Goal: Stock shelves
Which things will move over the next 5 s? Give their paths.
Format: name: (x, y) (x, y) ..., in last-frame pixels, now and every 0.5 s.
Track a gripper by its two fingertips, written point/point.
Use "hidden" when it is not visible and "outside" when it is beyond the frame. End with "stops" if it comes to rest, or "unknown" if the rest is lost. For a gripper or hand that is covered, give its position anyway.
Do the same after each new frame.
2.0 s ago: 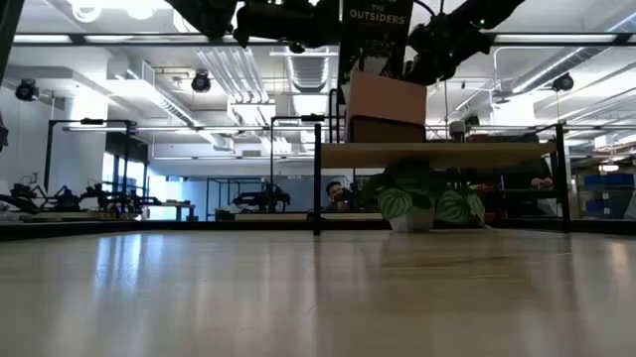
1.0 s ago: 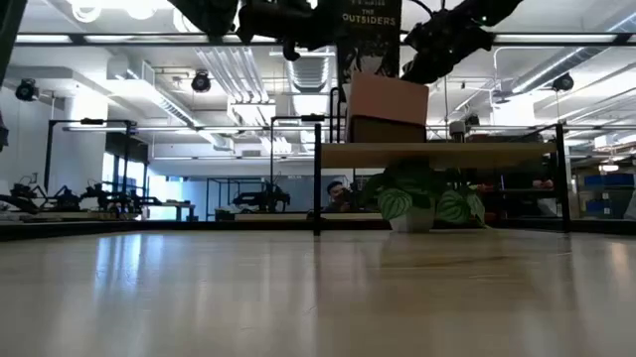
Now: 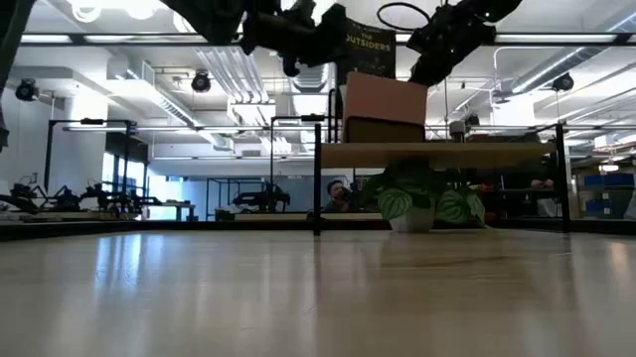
black paperback book The Outsiders: (366, 67) (370, 78) (369, 83) (368, 86) (369, 90) (373, 95) (368, 95) stops
left gripper: (356, 53)/(350, 56) (361, 63)/(355, 66) (362, 66)/(356, 69) (362, 66)/(356, 69) (364, 69)/(358, 72) (369, 75)/(362, 78) (363, 70)/(353, 74) (345, 45)/(334, 53) (321, 25)/(312, 35) (302, 34)/(297, 44) (325, 64)/(313, 73)
right gripper: (402, 89)/(407, 92) (404, 90)/(409, 93) (403, 86)/(408, 89) (401, 80)/(406, 83) (402, 74)/(406, 77) (402, 74)/(406, 76) (401, 72)/(405, 74) (397, 59)/(401, 61) (392, 41)/(402, 48) (389, 24)/(408, 39) (413, 38)/(437, 59)

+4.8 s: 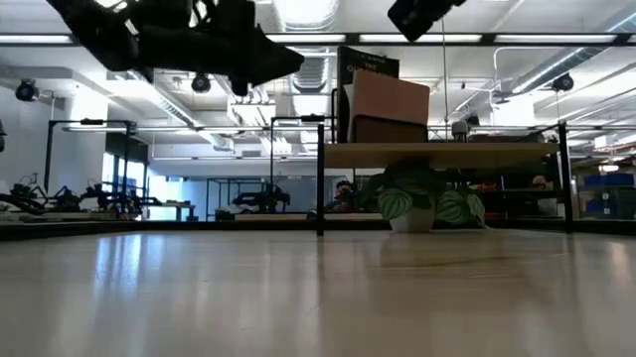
left gripper: (304, 59)/(299, 67) (356, 71)/(333, 81) (354, 87)/(320, 94) (358, 89)/(326, 96) (363, 91)/(332, 98) (364, 93)/(333, 99) (362, 93)/(333, 99) (362, 93)/(332, 98) (361, 92)/(332, 97) (333, 86)/(314, 91) (306, 79)/(295, 85)
right gripper: (394, 18)/(411, 41) (442, 69)/(475, 87) (477, 61)/(508, 86) (475, 65)/(504, 90) (472, 68)/(500, 93) (471, 68)/(498, 94) (470, 66)/(497, 92) (468, 64)/(496, 90) (467, 61)/(495, 88) (445, 49)/(464, 67) (422, 36)/(433, 45)

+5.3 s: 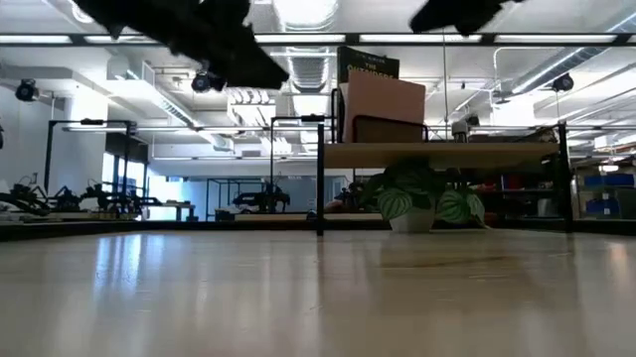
left gripper: (289, 75)/(284, 81) (283, 87)/(278, 92) (276, 98)/(272, 103) (281, 91)/(277, 97) (281, 96)/(277, 101) stops
right gripper: (408, 29)/(414, 32) outside outside outside (407, 74)/(412, 78) (415, 101)/(425, 102) (419, 114)/(444, 111) (438, 127)/(477, 123) (447, 135)/(490, 127) (449, 136)/(491, 128) (454, 138)/(490, 129)

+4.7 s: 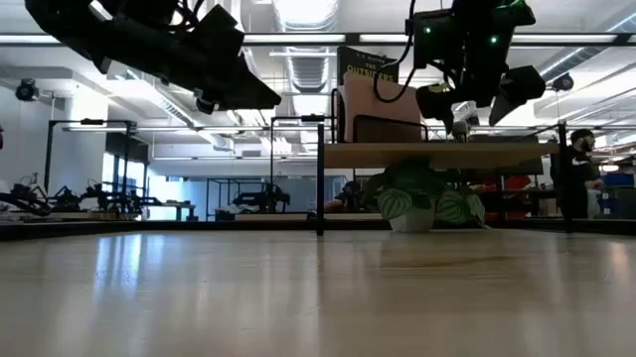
light grey stapler: (460, 132) (463, 132) (471, 132) (469, 132) (468, 132) (468, 132) (468, 132) (468, 132) (471, 132) (477, 132) (481, 130)
right gripper: (449, 136)/(491, 128) (457, 139)/(490, 130) (468, 141)/(488, 136) (468, 140)/(478, 136) (468, 137)/(474, 134) (465, 125)/(483, 125) (461, 113)/(493, 117) (456, 131)/(486, 134) (459, 141)/(484, 141) (464, 142)/(484, 142) (469, 138)/(485, 137)

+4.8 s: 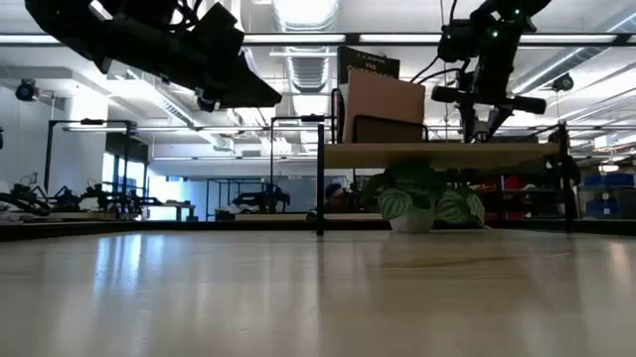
light grey stapler: (480, 133) (483, 126) (487, 120) (497, 113) (530, 119) (577, 155) (616, 202) (626, 217) (629, 218) stops
right gripper: (467, 143)/(484, 142) (472, 131)/(488, 130) (478, 120)/(492, 118) (489, 110)/(503, 108) (522, 120)/(540, 115) (570, 157)/(590, 149) (613, 196)/(627, 189) (630, 211)/(634, 205) (632, 212)/(634, 207) (634, 212)/(634, 207) (611, 194)/(615, 190)

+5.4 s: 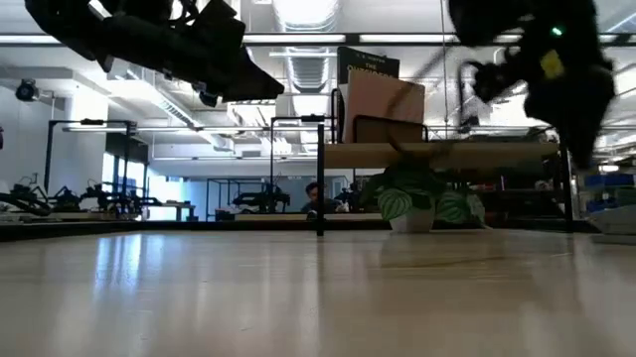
left gripper: (284, 87)/(280, 93) (292, 85)/(286, 92) (300, 82)/(293, 90) (308, 78)/(301, 87) (308, 76)/(301, 85) stops
right gripper: (579, 171)/(587, 167) (469, 119)/(480, 118) (370, 71)/(382, 72) (328, 45)/(335, 44) (326, 49)/(341, 45) (338, 60)/(366, 52) (349, 60)/(370, 53) stops

